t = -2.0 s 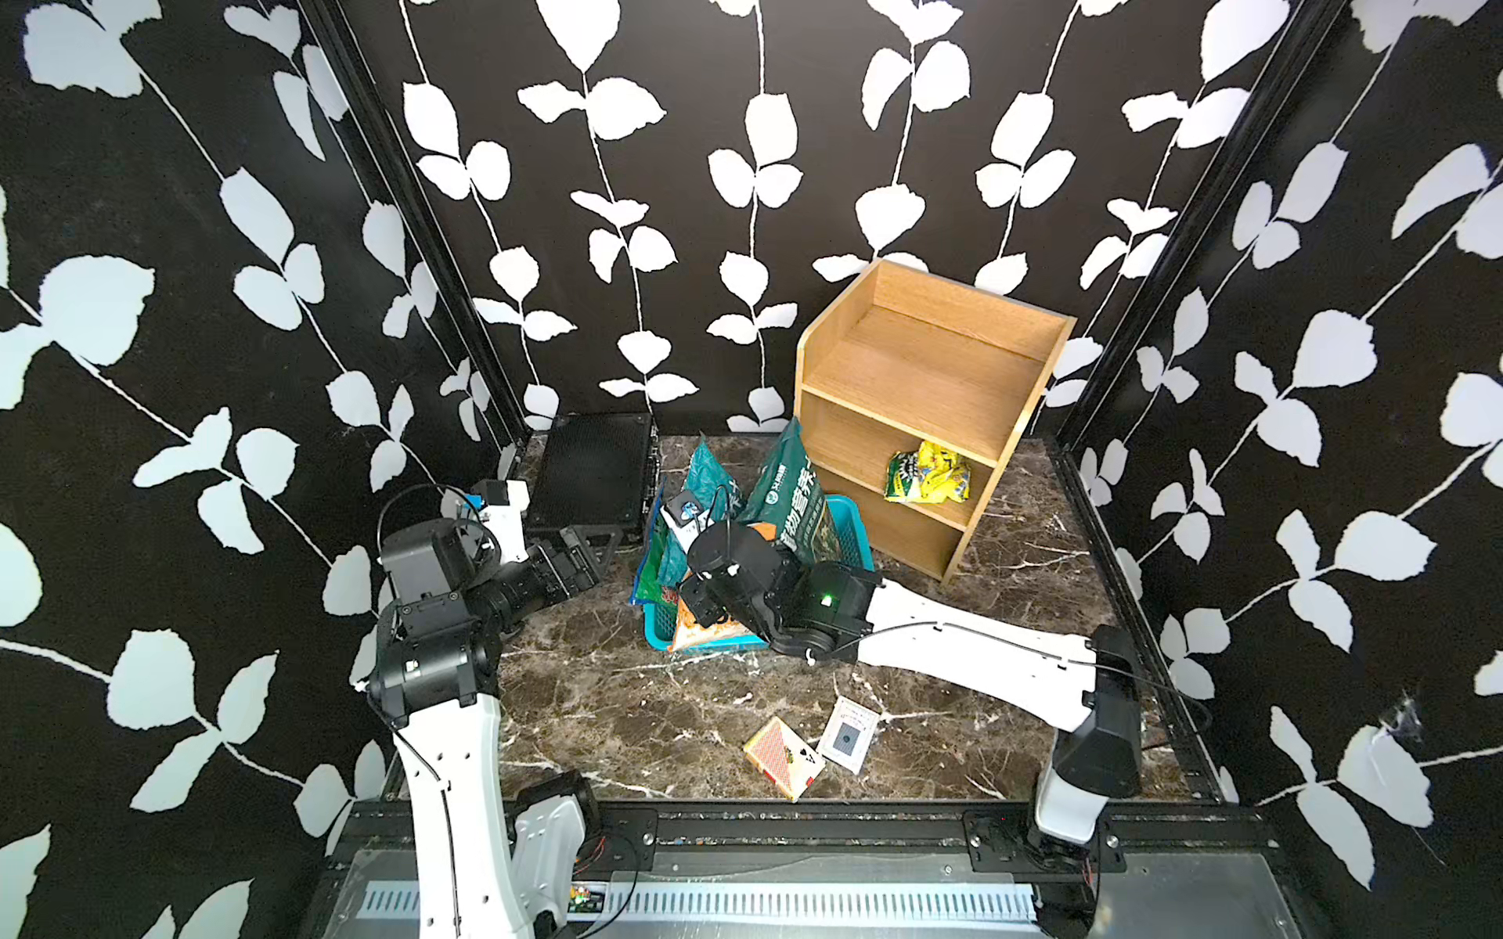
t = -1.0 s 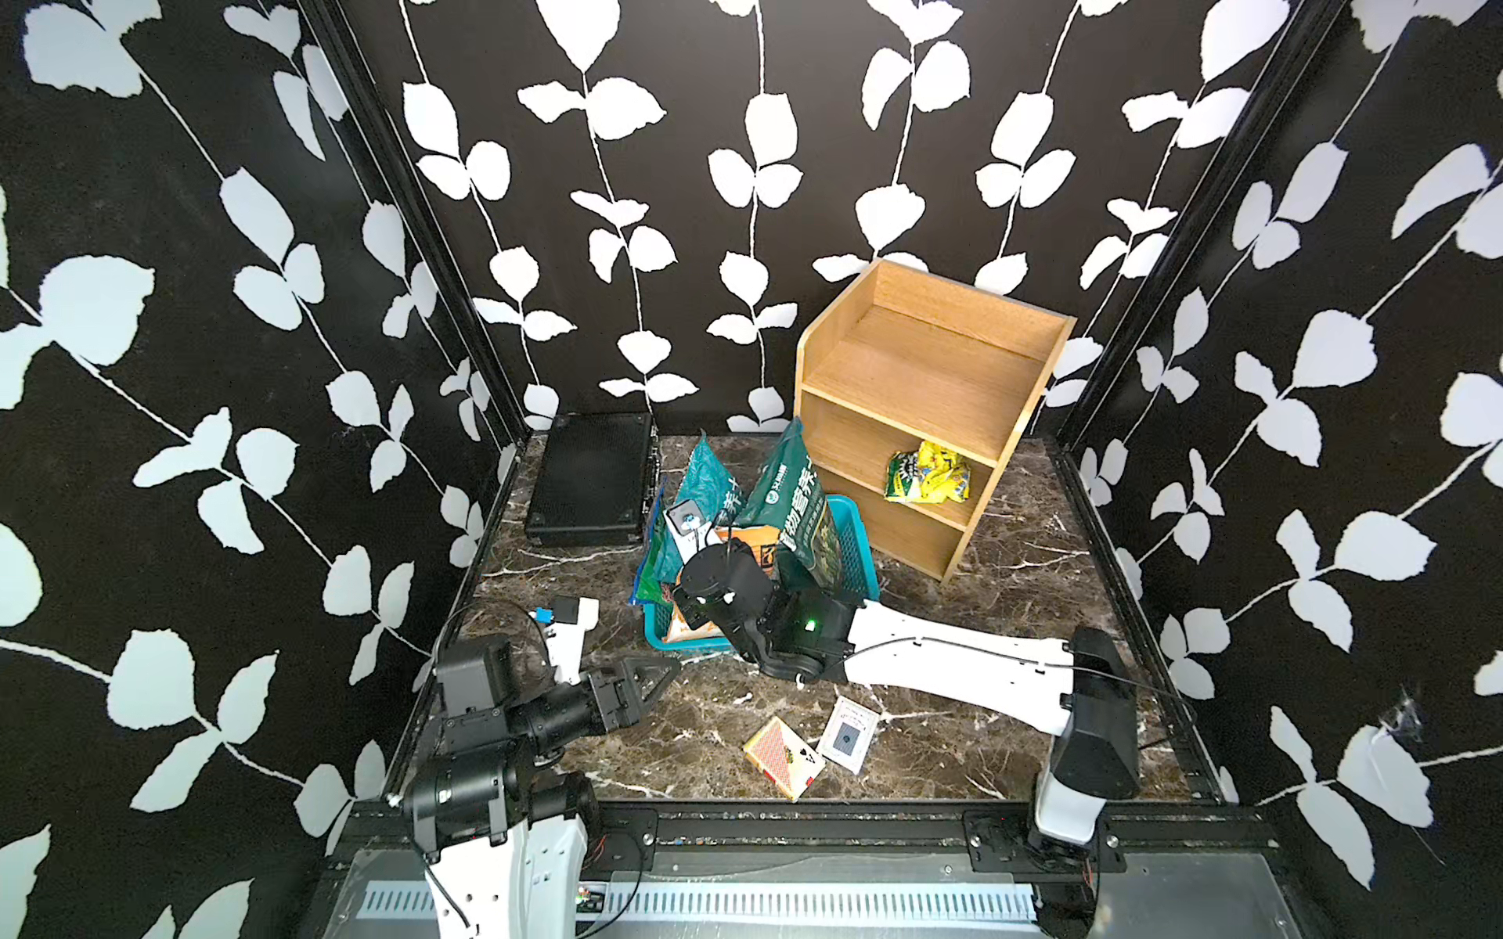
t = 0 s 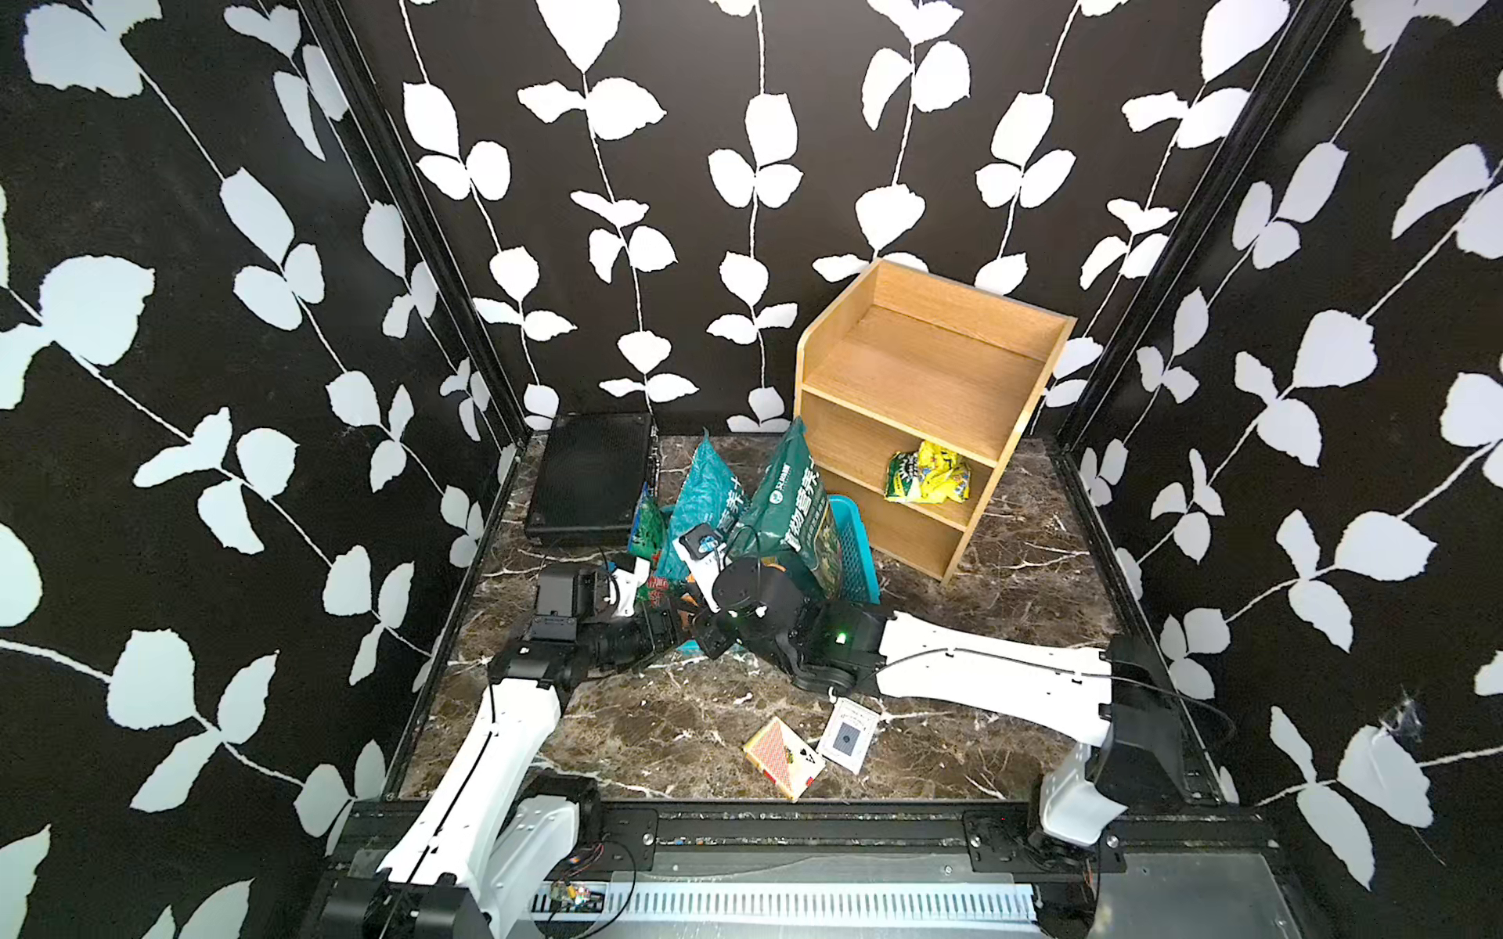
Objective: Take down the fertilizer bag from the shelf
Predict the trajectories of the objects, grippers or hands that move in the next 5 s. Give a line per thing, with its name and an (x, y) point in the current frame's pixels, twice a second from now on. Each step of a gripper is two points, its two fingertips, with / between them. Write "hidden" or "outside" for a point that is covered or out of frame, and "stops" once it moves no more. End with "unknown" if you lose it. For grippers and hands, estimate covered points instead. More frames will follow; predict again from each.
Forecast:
left gripper: (700, 603)/(707, 624) (690, 617)/(700, 639) (652, 579)/(663, 600) (621, 568)/(633, 588) (601, 570)/(612, 589) stops
right gripper: (683, 613)/(698, 636) (672, 617)/(686, 639) (666, 619)/(682, 642) (755, 578)/(765, 603) (856, 529)/(863, 555) (878, 516)/(890, 538) (875, 511)/(892, 526) (874, 505)/(892, 516) (872, 496)/(892, 506) stops

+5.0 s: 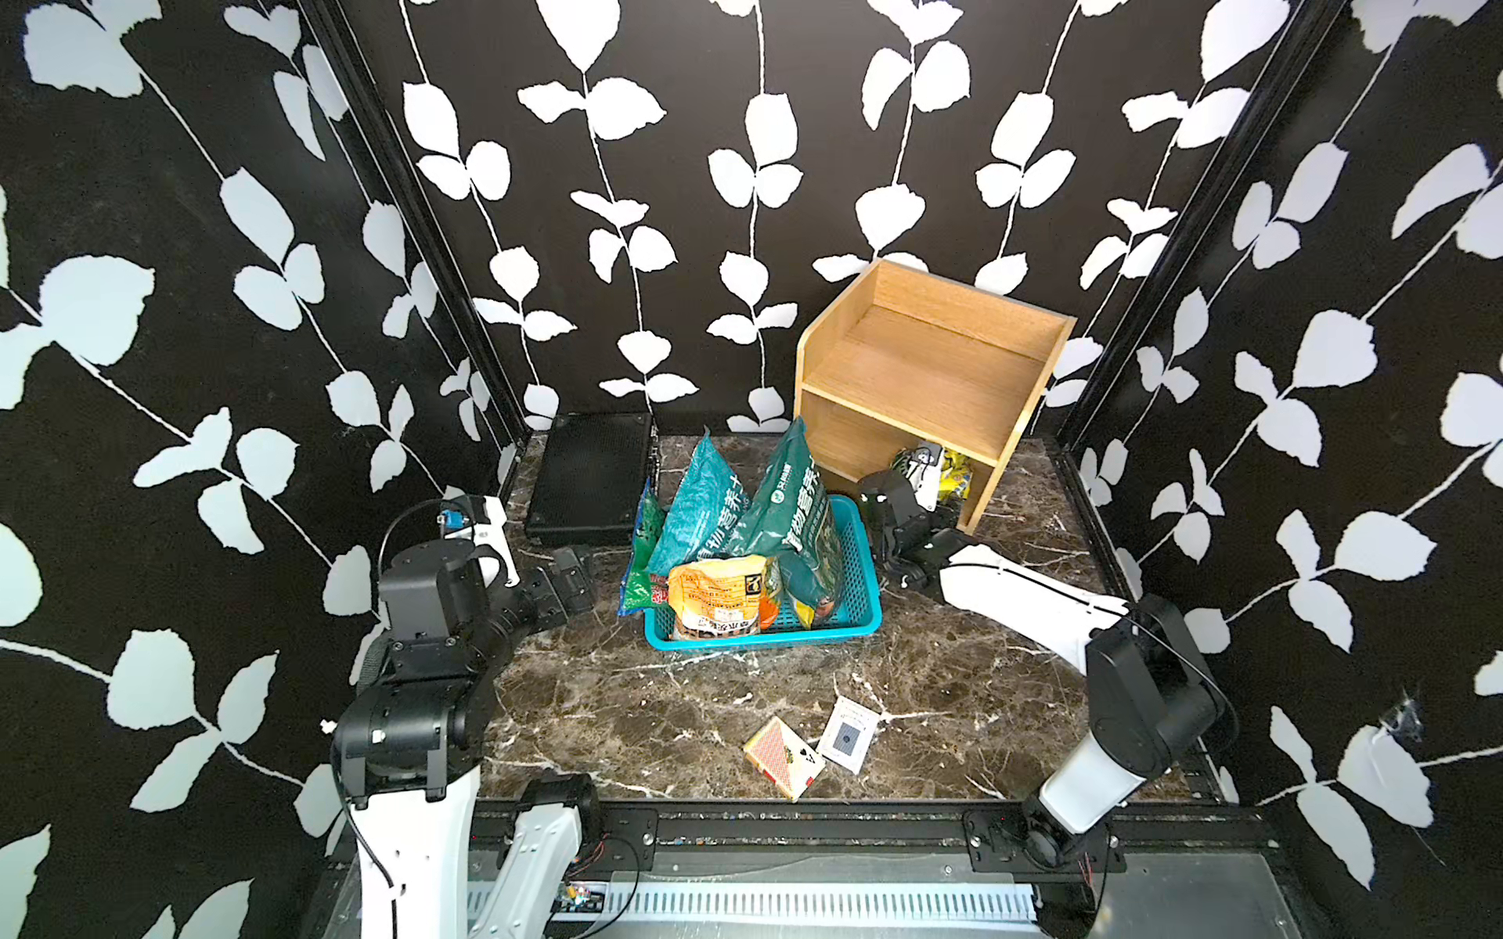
small yellow and green fertilizer bag: (925, 477) (939, 472) (939, 472) (939, 472) (937, 472) (932, 472) (897, 483) (863, 503) (845, 518) (851, 517) (855, 508)
right gripper: (874, 488)/(895, 498) (895, 479)/(916, 486) (903, 479)/(924, 486) (901, 474)/(924, 479) (920, 475)/(934, 479) (916, 479)/(928, 487) (890, 487)/(897, 496) (860, 503)/(867, 514) (842, 516)/(849, 528) (847, 509)/(853, 522) (852, 493)/(857, 508)

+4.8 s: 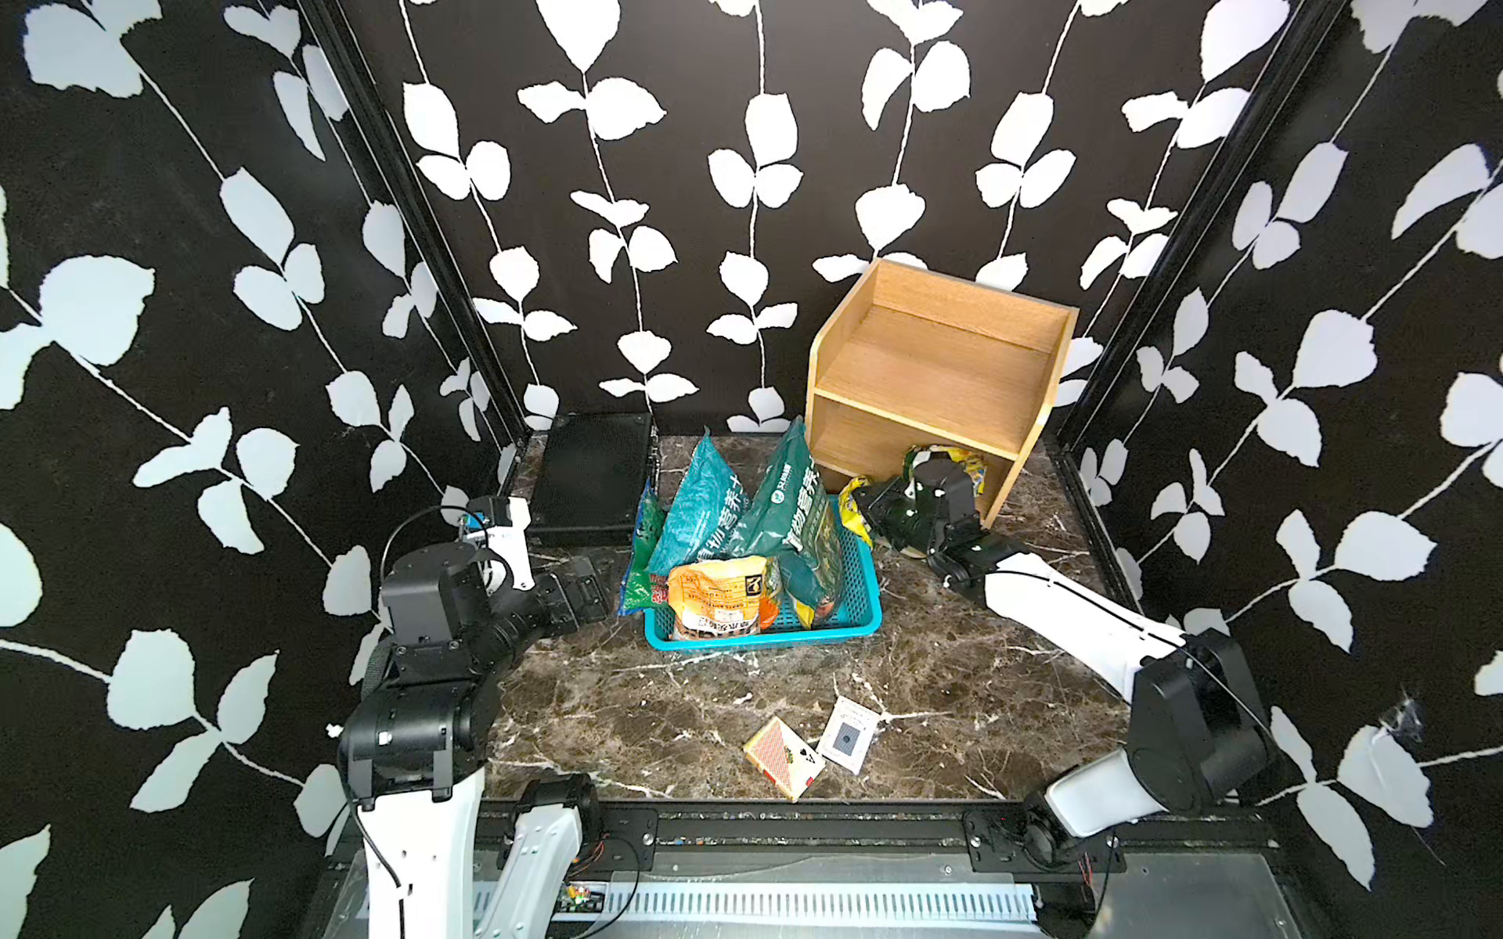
small yellow and green fertilizer bag: (857, 509) (853, 507) (853, 520) (853, 533) stops
right gripper: (855, 495)/(860, 509) (848, 491)/(855, 507) (860, 509)/(867, 528) (871, 527)/(878, 550) (856, 526)/(863, 549) (855, 522)/(861, 546) (885, 506)/(889, 532) (921, 499)/(929, 523) (914, 482)/(926, 503) stops

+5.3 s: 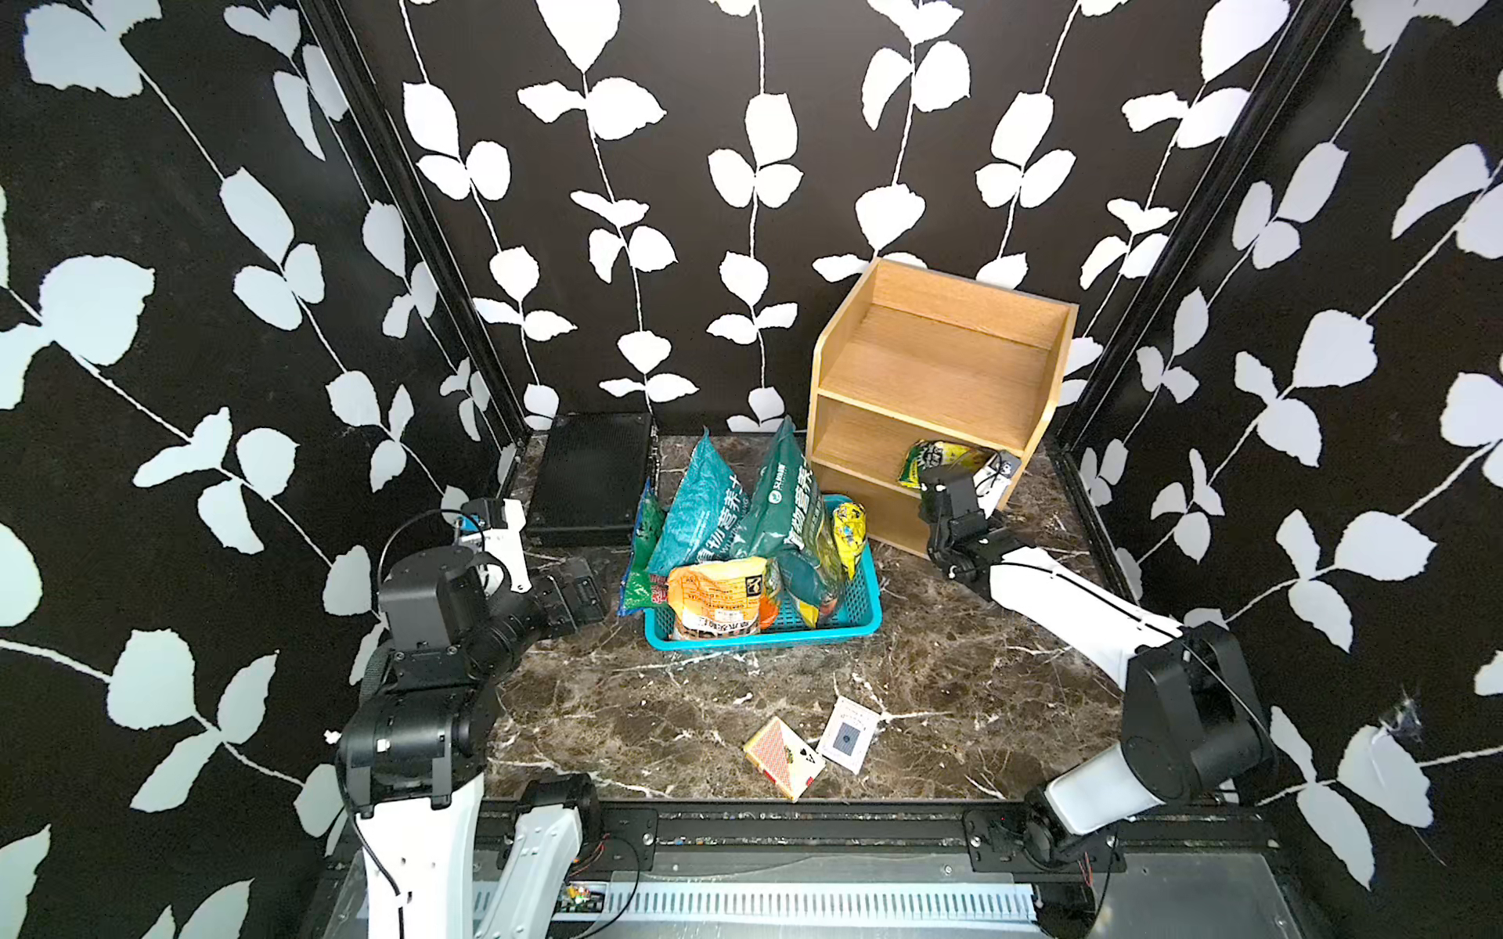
small yellow and green fertilizer bag: (944, 465) (951, 461) (954, 460) (954, 460) (954, 460) (954, 460) (956, 455) (963, 454) (933, 467) (907, 497) (900, 539)
right gripper: (925, 477)/(937, 495) (927, 471)/(939, 490) (912, 477)/(928, 490) (876, 473)/(896, 480) (854, 466)/(875, 468) (853, 462)/(876, 462) (864, 453)/(888, 453) (910, 448)/(923, 455) (915, 458)/(924, 468) (913, 488)/(919, 498) (914, 529)/(916, 541)

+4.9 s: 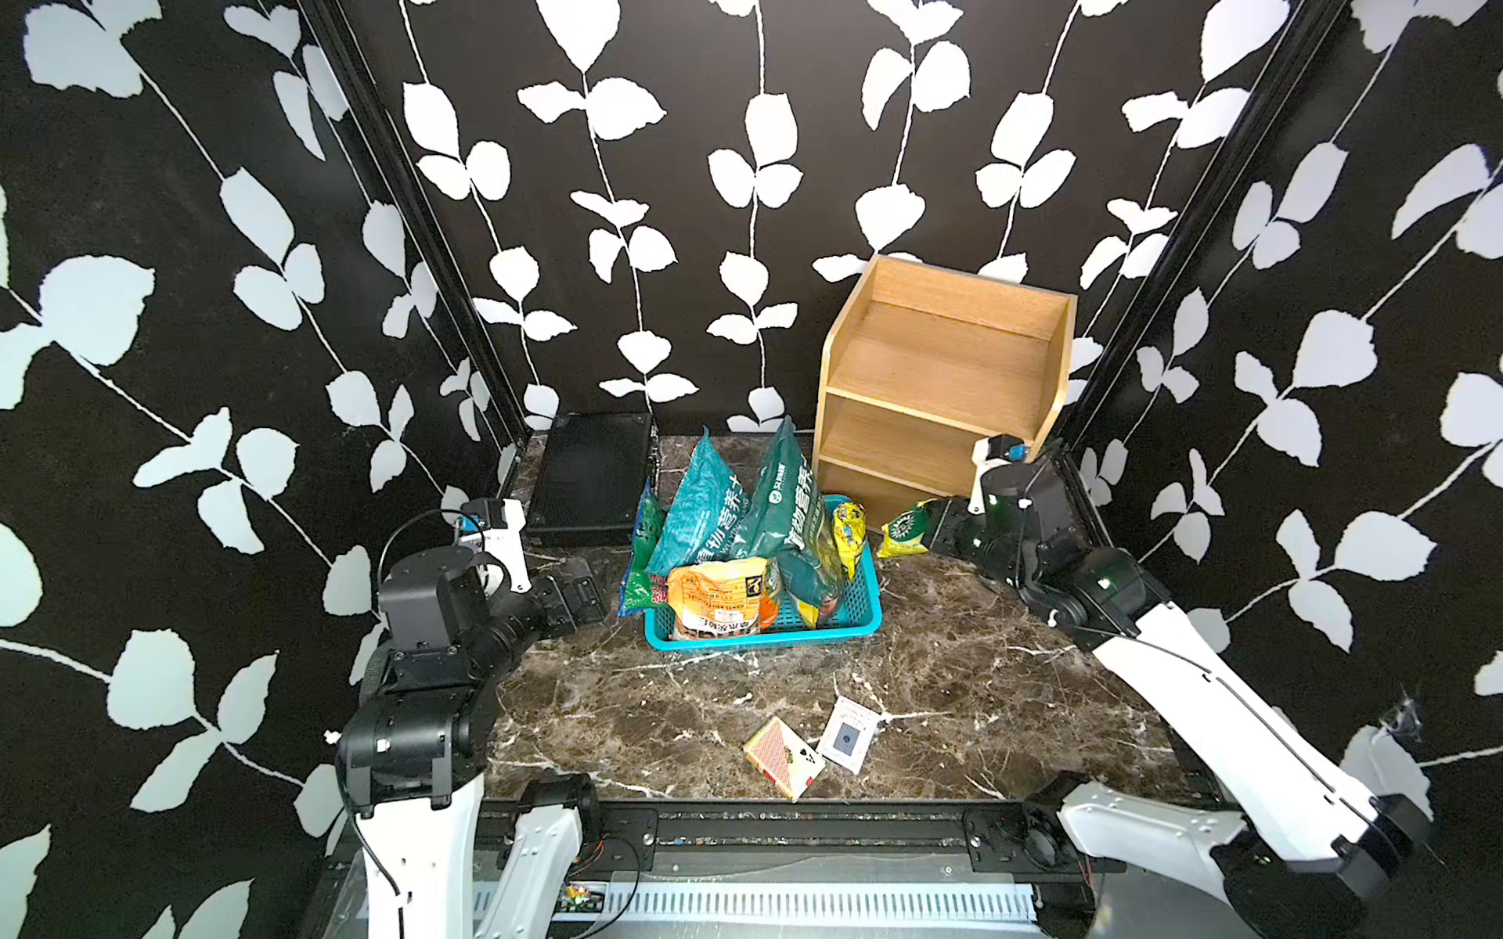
small yellow and green fertilizer bag: (911, 531) (874, 561) (869, 579) (835, 601) (830, 599) (824, 605) stops
left gripper: (611, 575)/(620, 594) (611, 575)/(620, 594) (611, 575)/(620, 594) (611, 575)/(620, 594) (611, 575)/(620, 594) (611, 575)/(620, 594) (611, 575)/(620, 594) (592, 577)/(604, 594) (561, 583)/(575, 596) (562, 588)/(576, 599) (572, 589)/(587, 597)
right gripper: (925, 521)/(928, 533) (887, 549)/(889, 561) (878, 565)/(881, 577) (845, 575)/(851, 587) (830, 574)/(839, 586) (836, 585)/(843, 599) (829, 592)/(835, 611) (821, 581)/(827, 609) (882, 609)/(903, 613) (935, 603)/(961, 598) (965, 583)/(992, 579)

